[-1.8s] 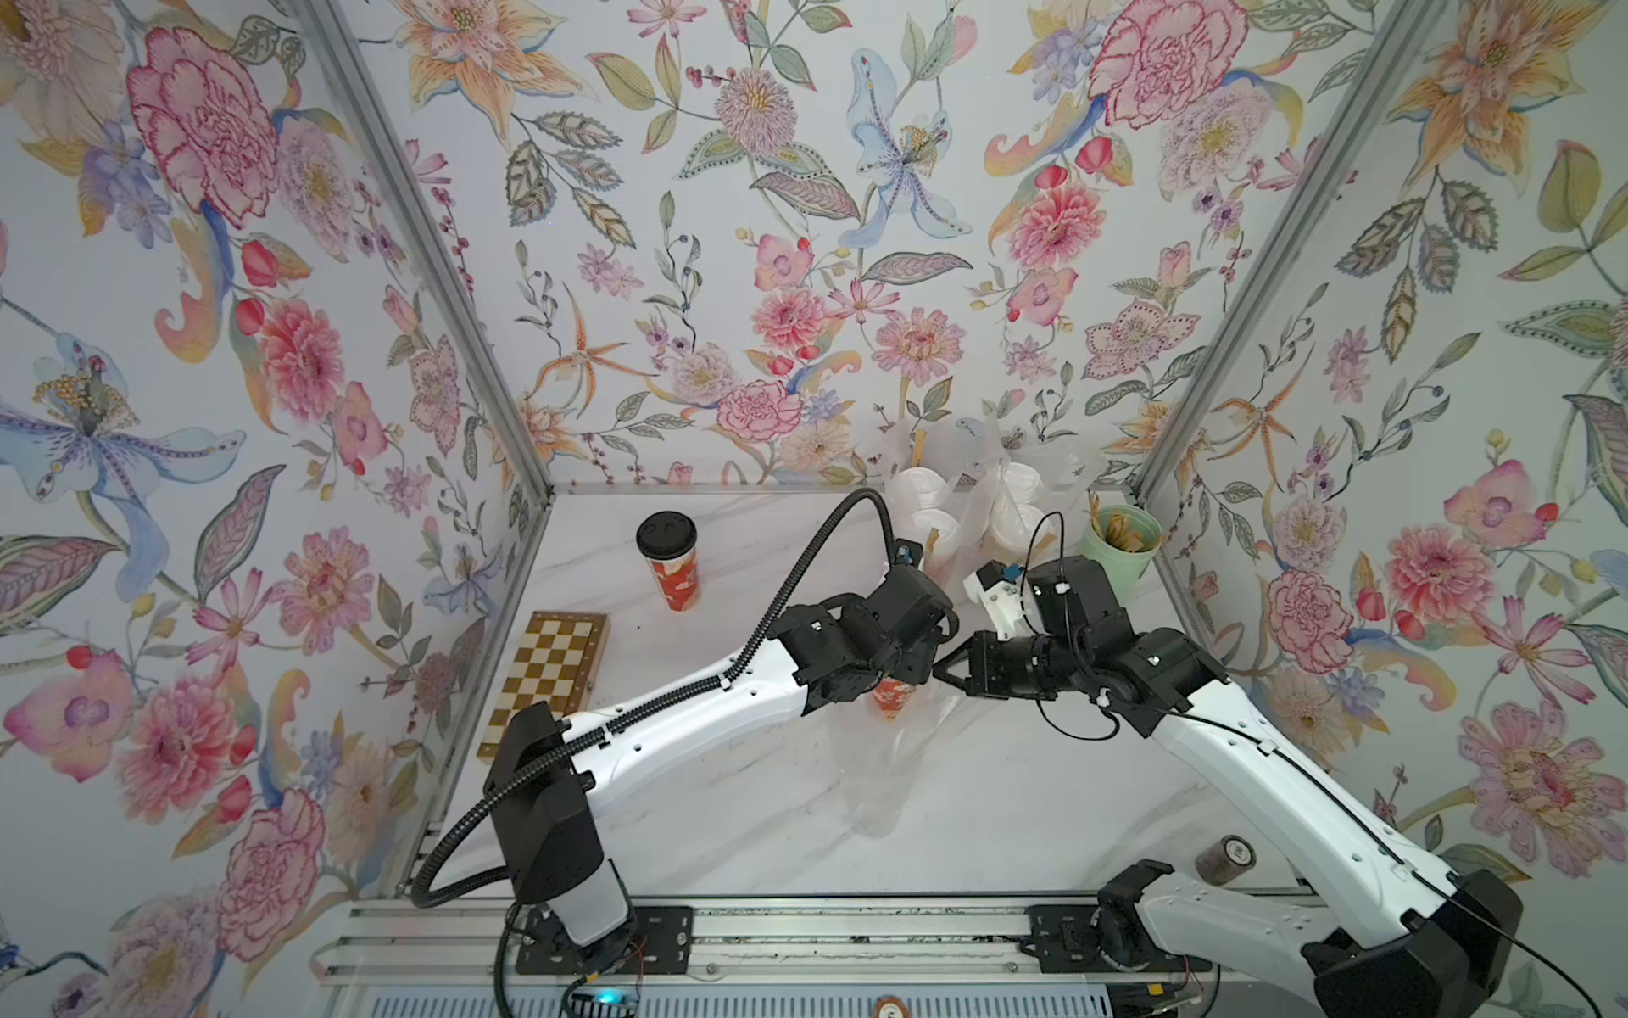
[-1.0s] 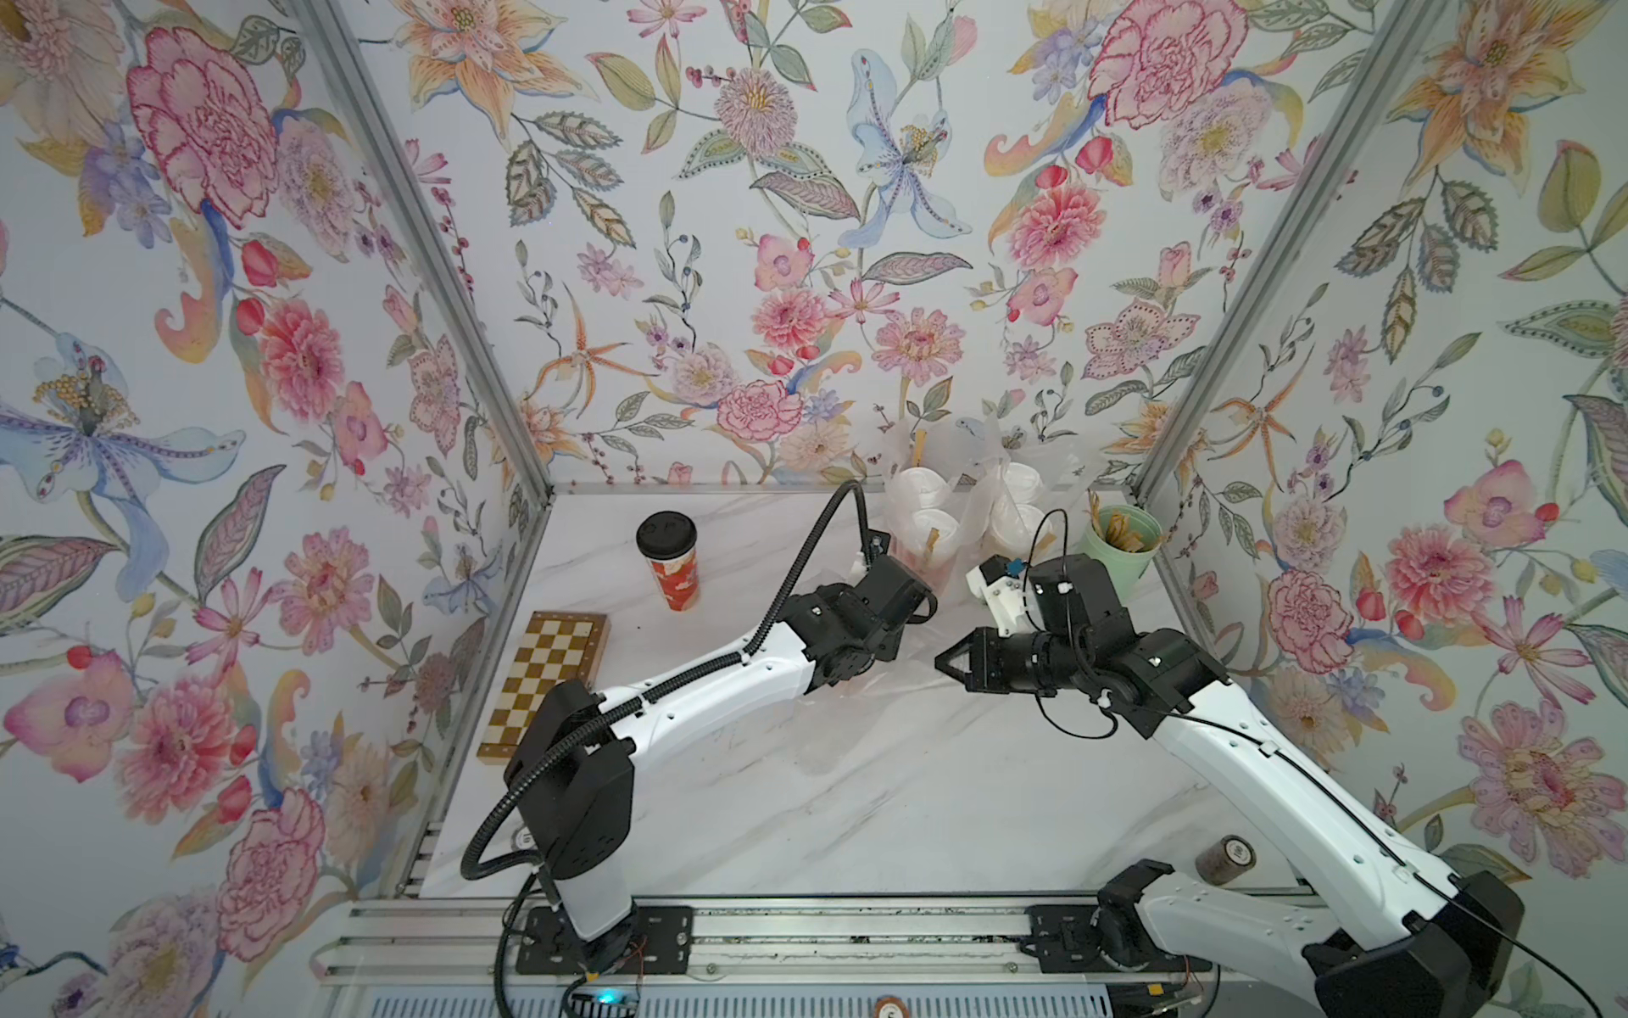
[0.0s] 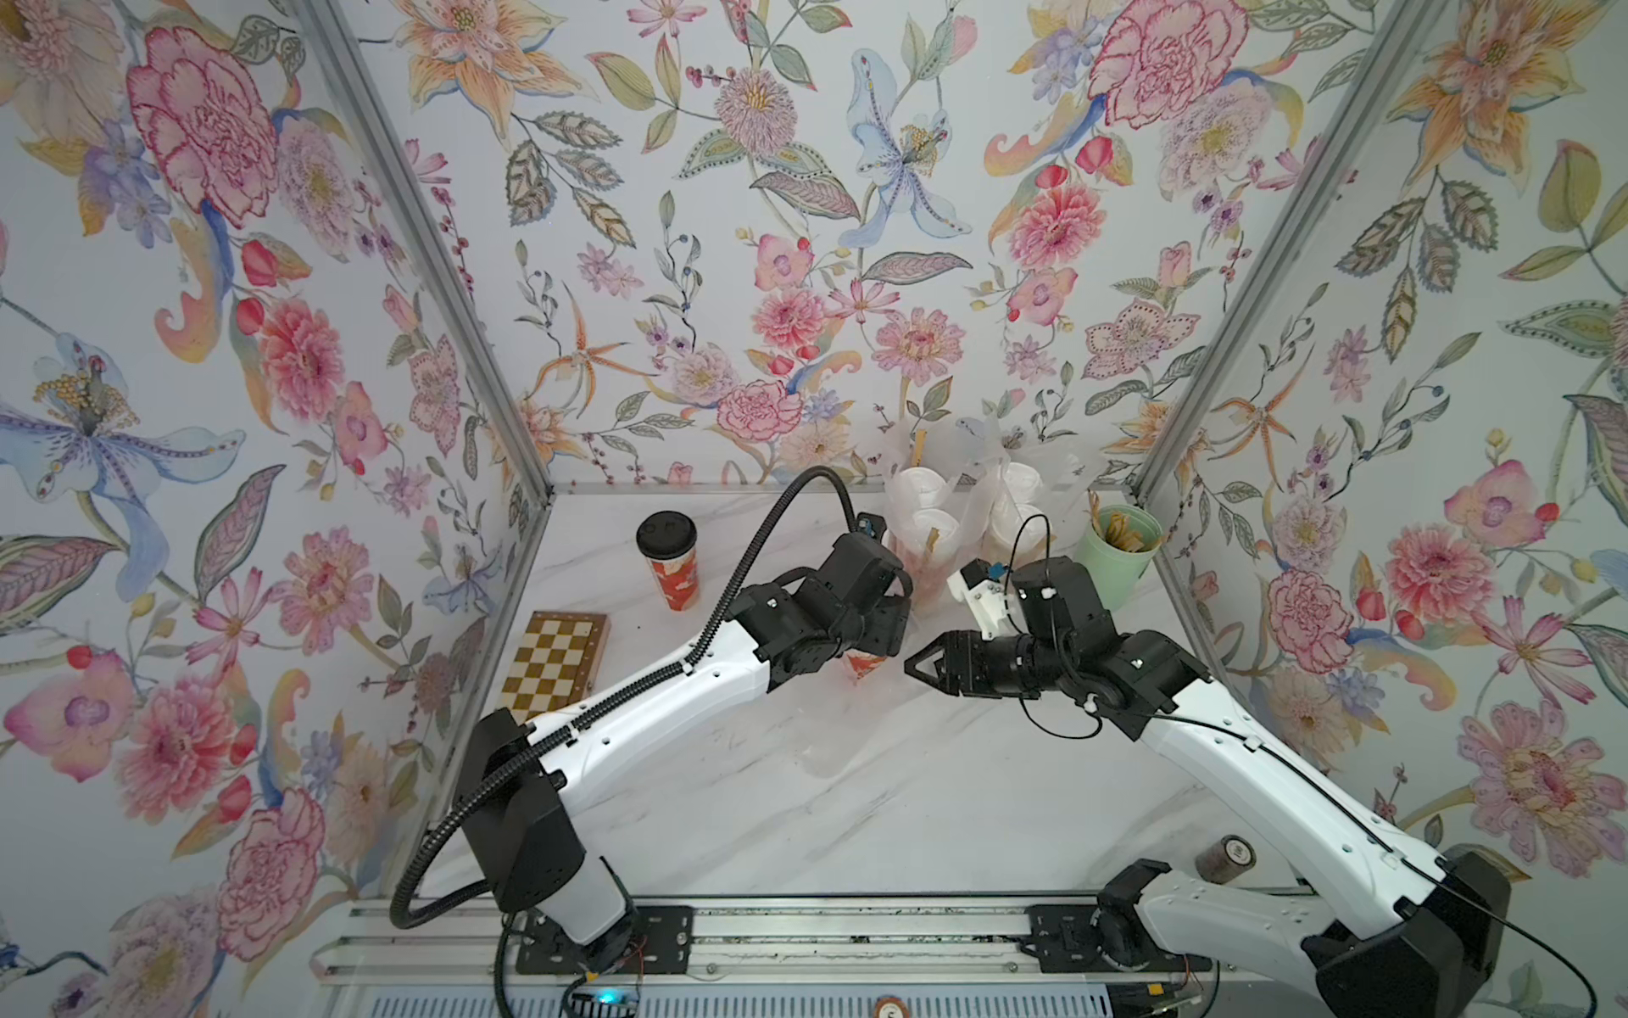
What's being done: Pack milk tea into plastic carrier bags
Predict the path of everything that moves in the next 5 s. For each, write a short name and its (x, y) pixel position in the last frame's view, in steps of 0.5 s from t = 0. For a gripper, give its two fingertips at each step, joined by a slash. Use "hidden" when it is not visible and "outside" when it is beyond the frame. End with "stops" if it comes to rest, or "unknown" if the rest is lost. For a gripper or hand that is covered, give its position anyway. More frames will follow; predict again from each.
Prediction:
left gripper: (850, 613)/(900, 634) (845, 623)/(891, 653) (839, 634)/(880, 674) (772, 602)/(817, 629) (698, 563)/(746, 575) (644, 533)/(697, 533) stops
right gripper: (903, 662)/(903, 669) (909, 682)/(909, 690) (918, 700)/(918, 708) stops

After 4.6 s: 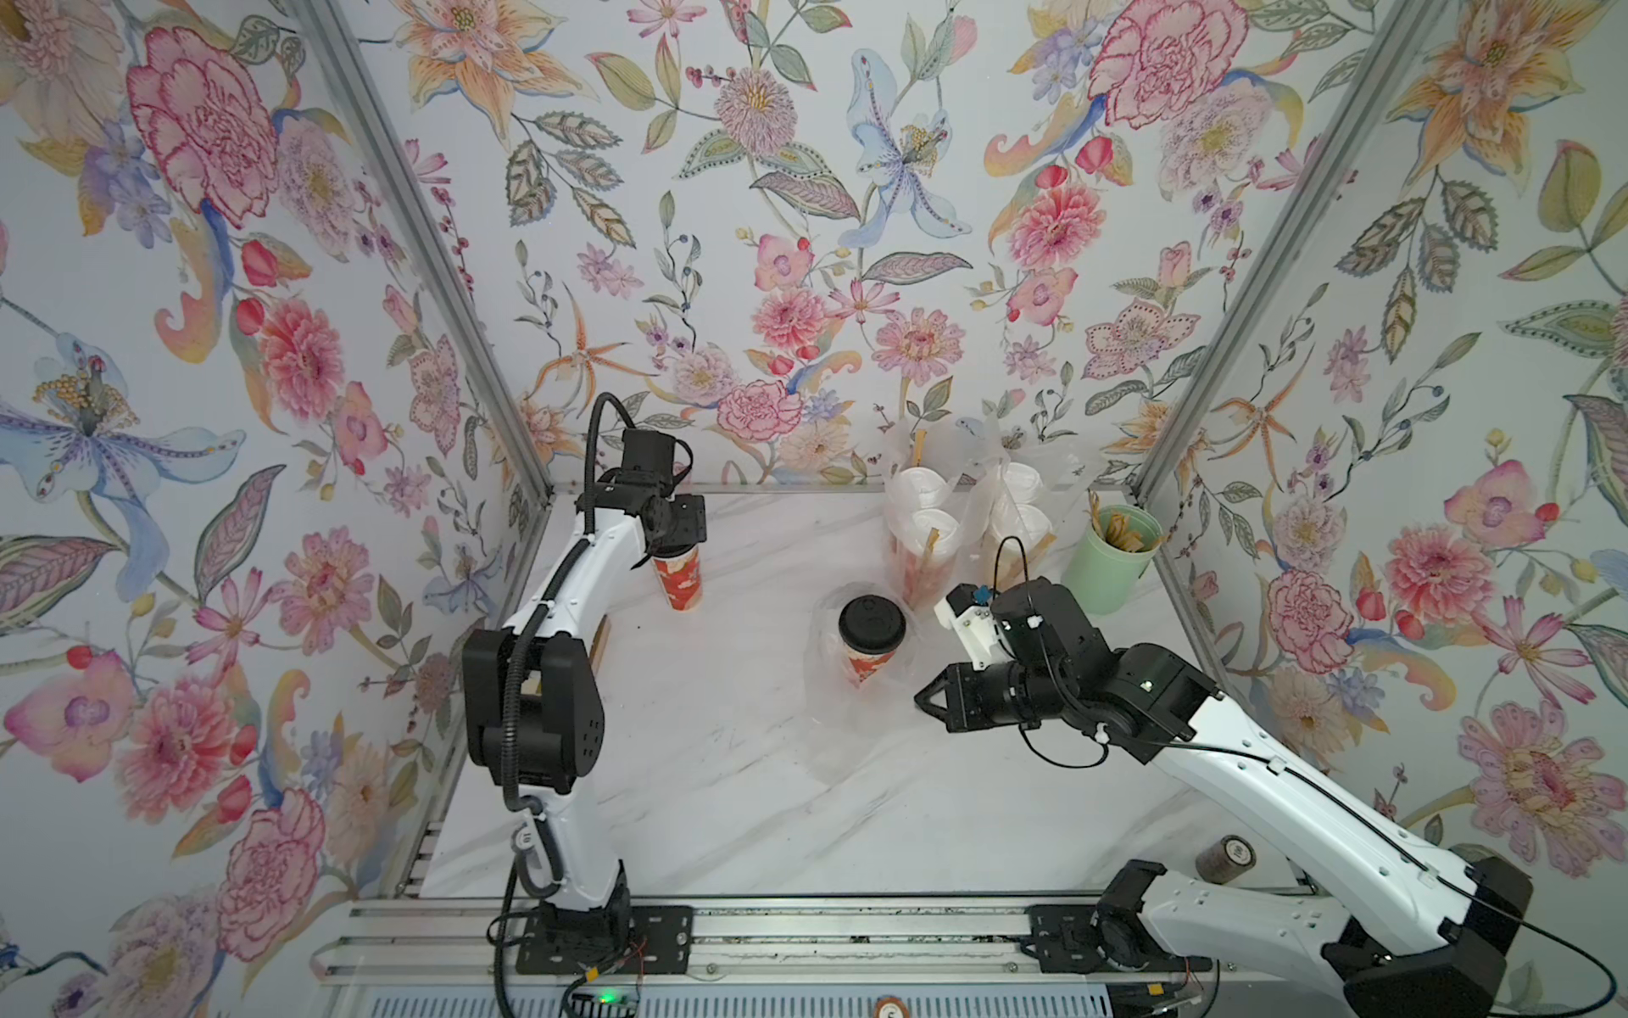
red milk tea cup with black lid: (674, 562) (674, 562) (679, 571) (699, 561) (747, 535) (797, 533) (829, 576) (852, 627) (861, 658) (854, 694) (845, 715)
left gripper: (649, 542)/(700, 542) (649, 542)/(700, 542) (652, 551)/(704, 551) (671, 538)/(726, 538) (721, 508)/(772, 516) (775, 498)/(817, 520) (808, 535)/(847, 563) (833, 585)/(875, 613) (843, 619)/(888, 645) (834, 662)/(882, 684) (825, 687)/(875, 705)

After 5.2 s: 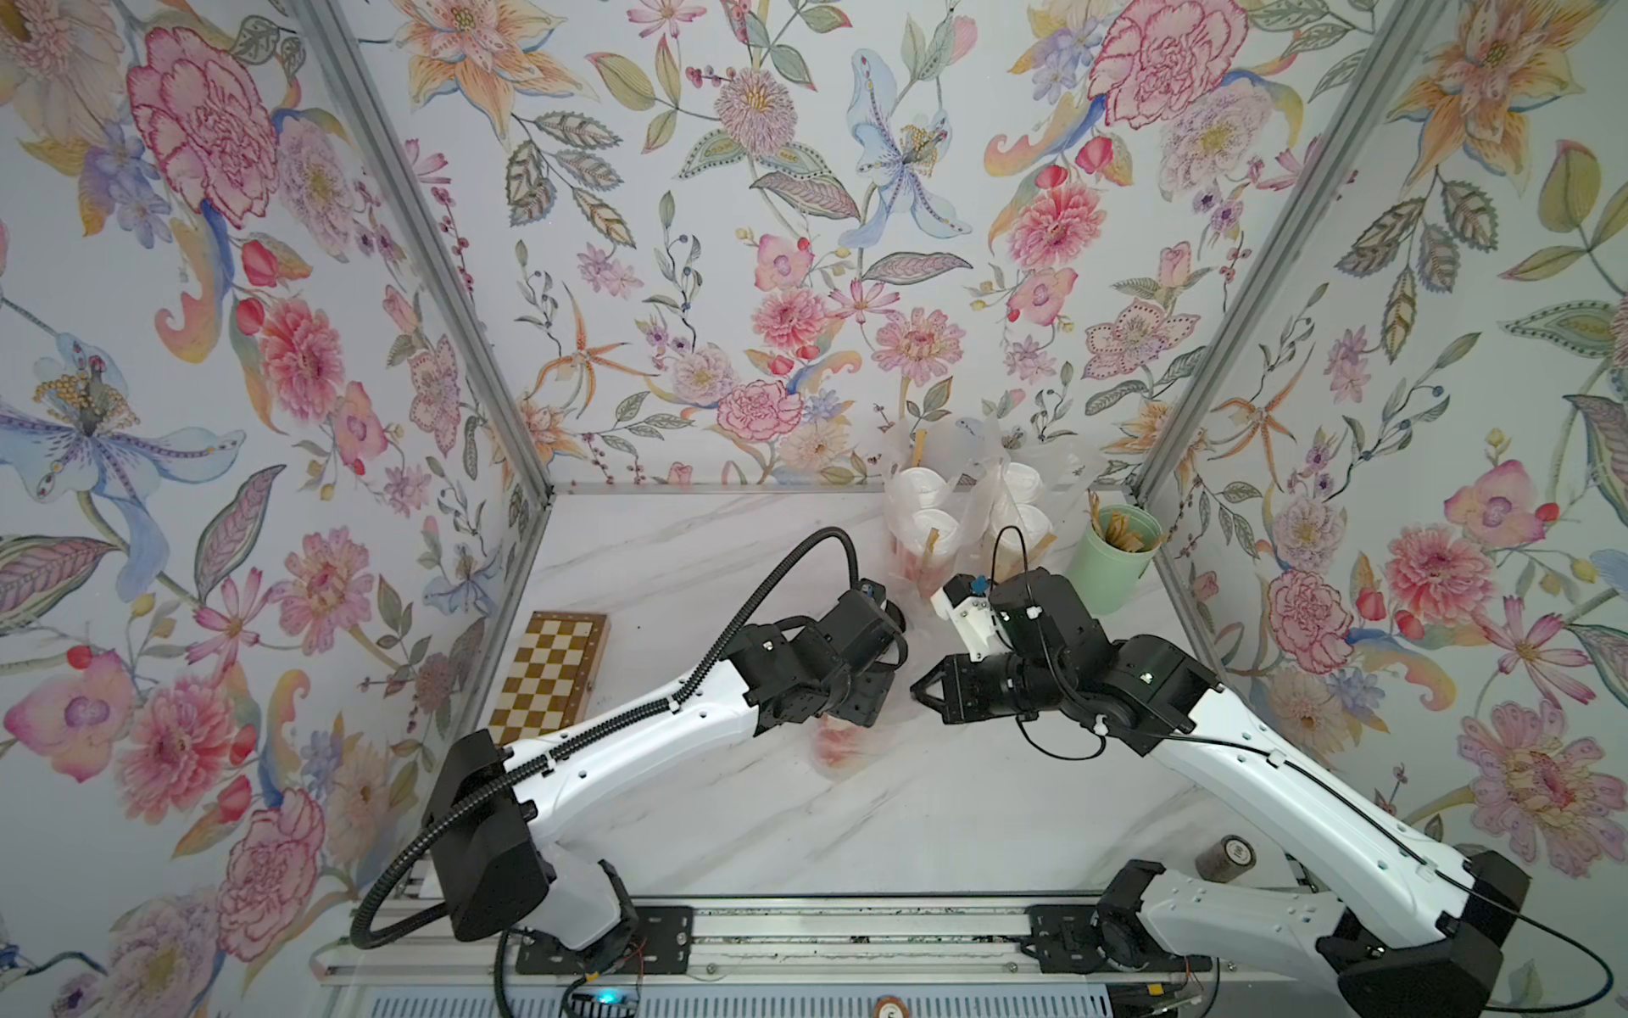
left gripper: (822, 690)/(872, 708) (819, 690)/(879, 712) (829, 659)/(885, 680) (801, 639)/(812, 664) (816, 637)/(818, 660) (827, 634)/(827, 649) (849, 611)/(849, 624) (847, 600)/(843, 611) (849, 589)/(844, 599) (860, 583)/(855, 593) (862, 585)/(857, 596)
right gripper: (911, 687)/(911, 695) (909, 685)/(909, 693) (911, 672)/(911, 680) (921, 636)/(921, 644) (924, 612)/(924, 620) (930, 595)/(930, 603) (969, 574)/(969, 585) (1081, 541)/(1083, 558) (1145, 522)/(1148, 542) (1147, 524)/(1150, 542) (1135, 527)/(1137, 534)

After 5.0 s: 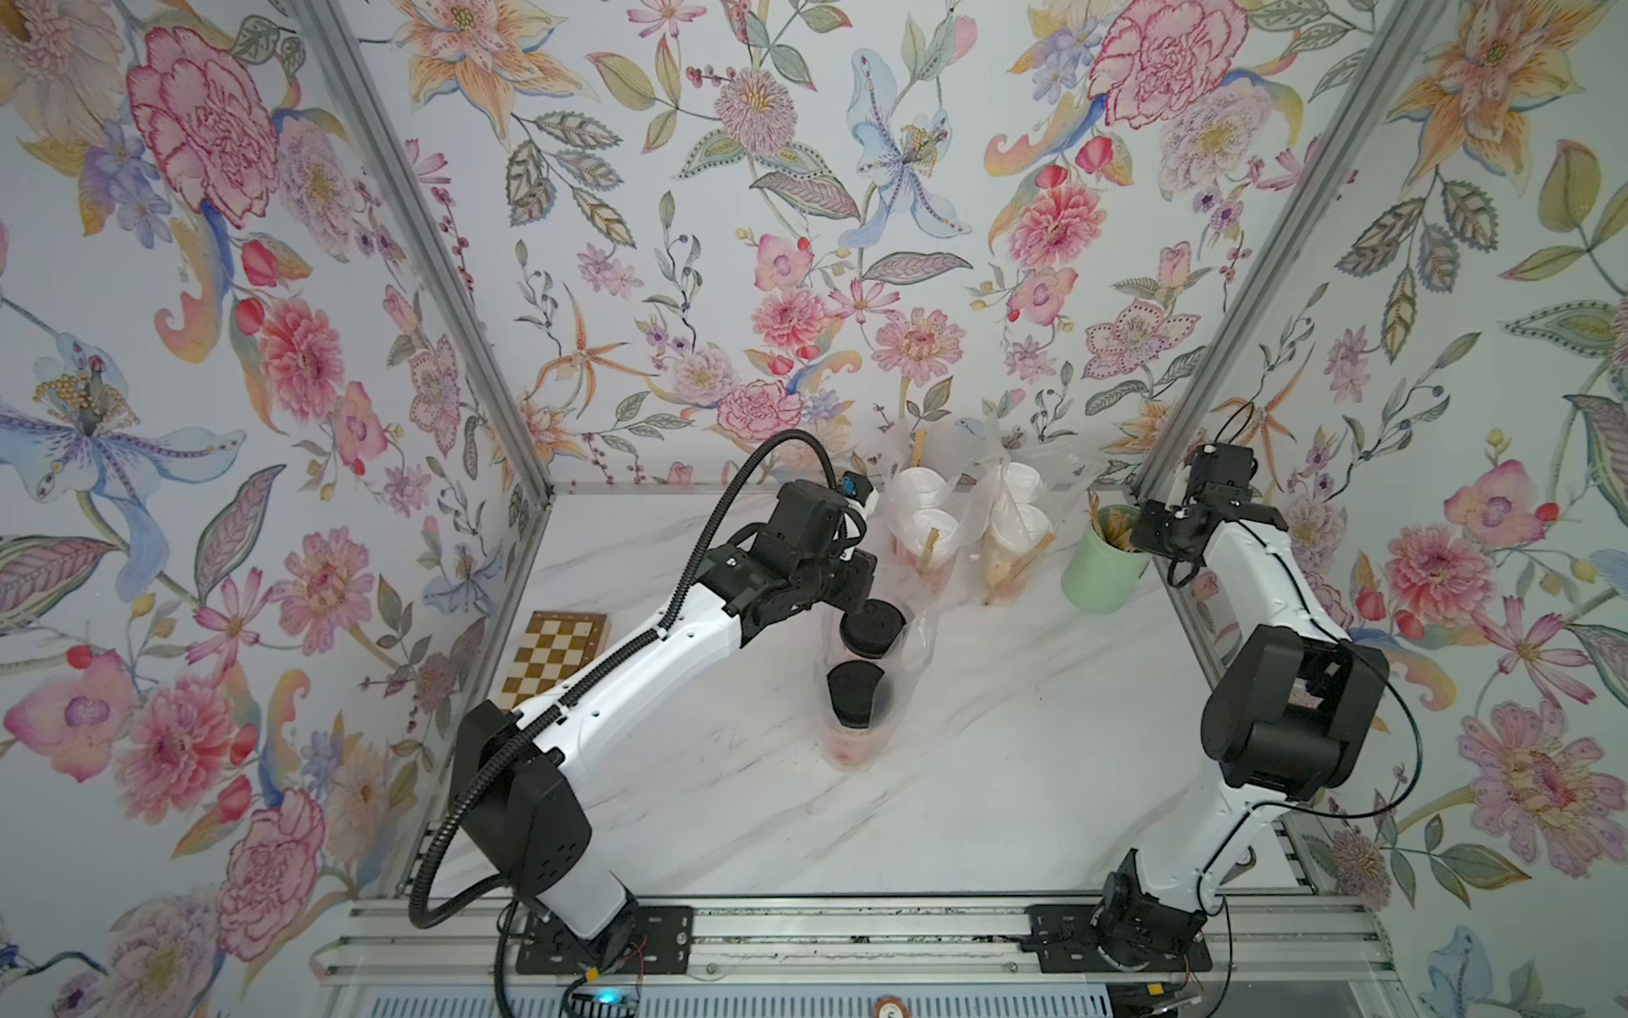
tan wrapped straw: (1114, 545) (1122, 532) (1142, 490) (1068, 479) (951, 558) (898, 582) (885, 585) (878, 588) hidden hidden hidden
right gripper: (1135, 527)/(1137, 534) (1140, 514)/(1142, 522) (1169, 483)/(1169, 493) (1121, 478)/(1121, 491) (1004, 532)/(1010, 547) (933, 551)/(936, 562) (908, 556)/(912, 565) (893, 560)/(898, 568) (874, 562)/(882, 572) (856, 565)/(866, 577) (929, 555)/(938, 570)

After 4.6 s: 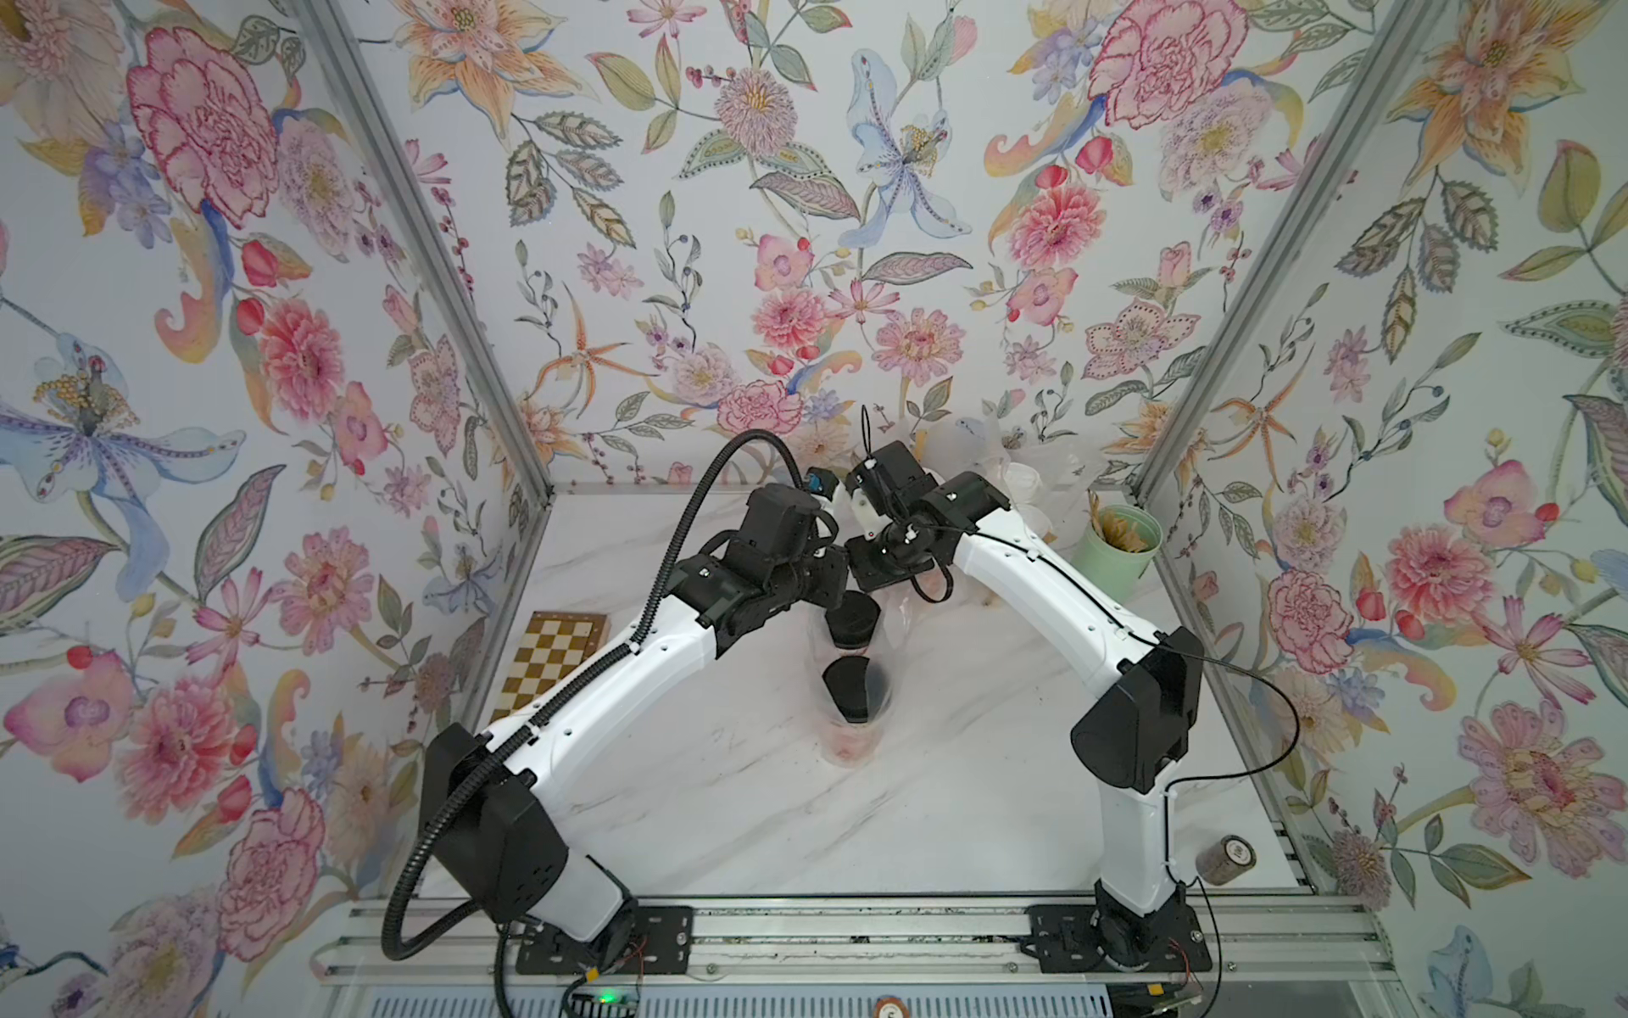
tan wrapped straw: (1119, 547) (1119, 547) (1119, 547) (1119, 547) (1119, 547) (1119, 547) (1119, 547) (1119, 545) (1133, 524) (1111, 499) (1046, 542)
left gripper: (834, 580)/(832, 593) (831, 586)/(828, 599) (828, 592)/(823, 605) (824, 598)/(819, 611) (827, 598)/(822, 611) (827, 598)/(822, 611) (827, 598)/(822, 611) (827, 598)/(822, 611) (827, 598)/(822, 611) (829, 604)/(820, 629) (830, 633)/(821, 658)
right gripper: (852, 565)/(862, 578) (949, 553)/(956, 568) (1046, 541)/(1051, 559) (1142, 529)/(1145, 550) (1141, 544)/(1145, 561) (1133, 539)/(1136, 555) (1135, 533)/(1138, 545) (1137, 530)/(1139, 538) (1164, 511)/(1166, 519) (1146, 496)/(1148, 506) (1081, 534)/(1086, 544)

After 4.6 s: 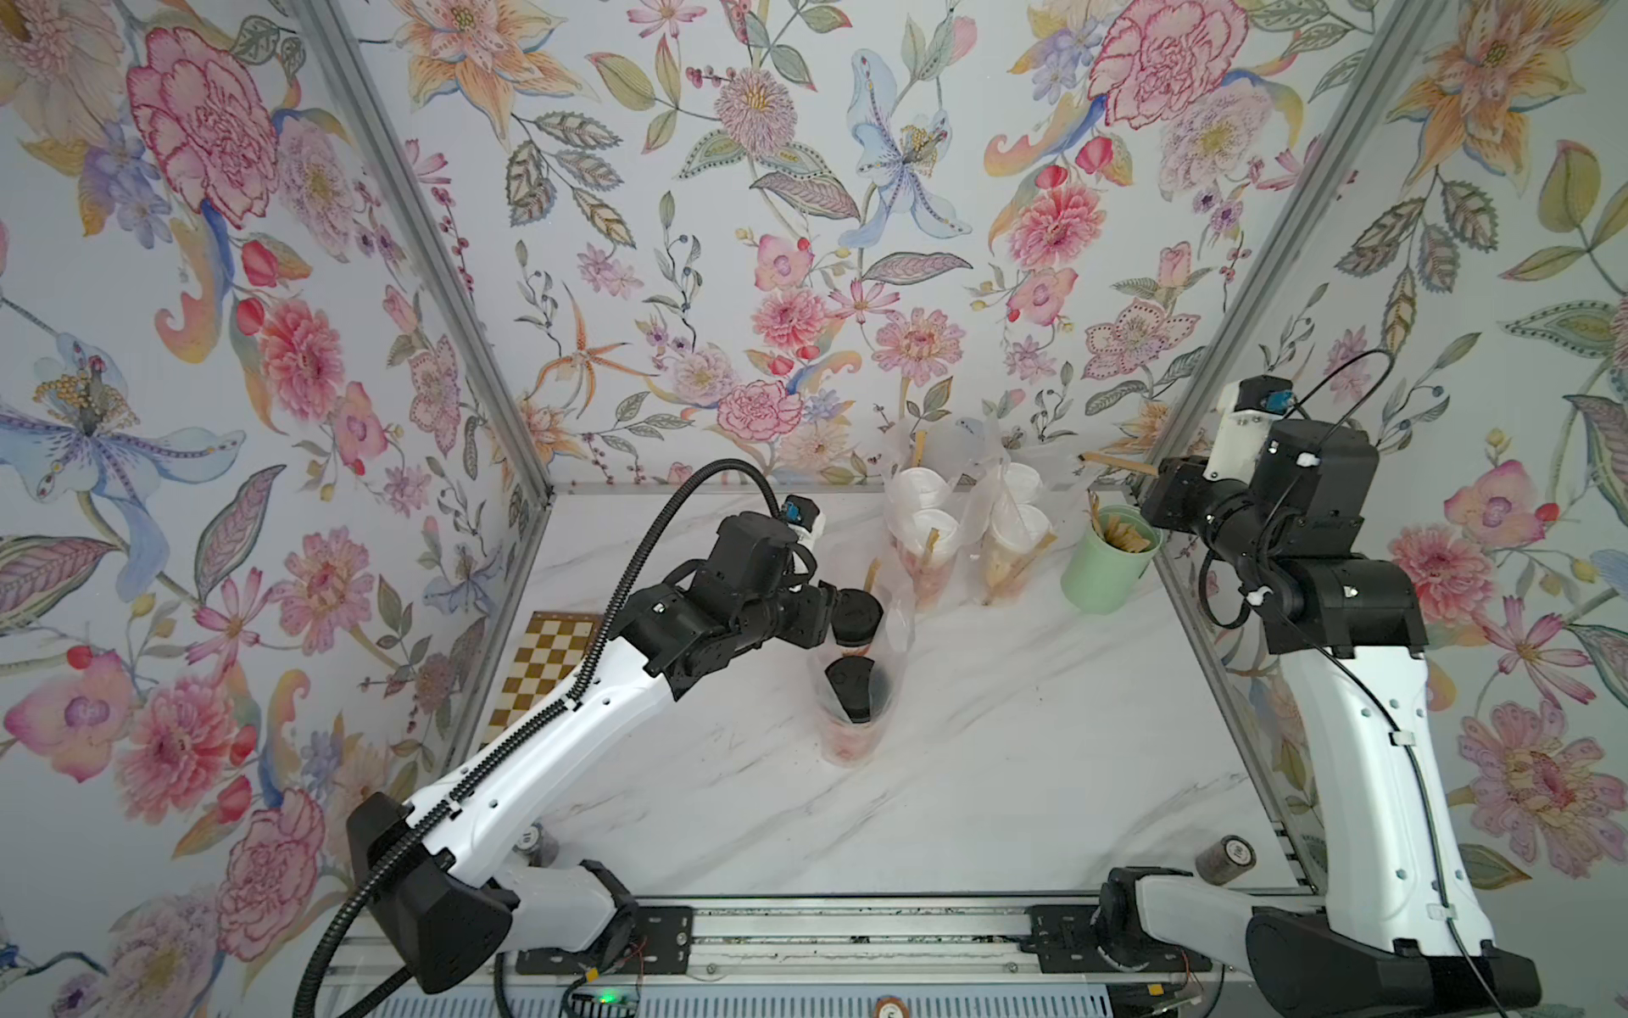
tan wrapped straw: (1104, 494) (1031, 555) (959, 616) (899, 669) (891, 693) hidden hidden hidden hidden (857, 730) (857, 730)
left gripper: (829, 606)/(819, 634) (830, 640)/(822, 664) (831, 675)/(825, 694) (832, 702)/(827, 717) (836, 701)/(830, 716) (835, 700)/(829, 715) (831, 700)/(826, 715) (827, 700)/(822, 715) (756, 652)/(768, 671) (689, 620)/(721, 639) (637, 637)/(689, 650)
right gripper: (1140, 494)/(1142, 504) (1067, 544)/(1071, 554) (994, 594)/(1000, 604) (932, 639)/(939, 649) (909, 666)/(917, 674) (888, 684)/(896, 692) (868, 696)/(877, 705) (847, 708)/(857, 718) (954, 658)/(958, 684) (1044, 625)/(1039, 662) (1049, 641)/(1039, 678)

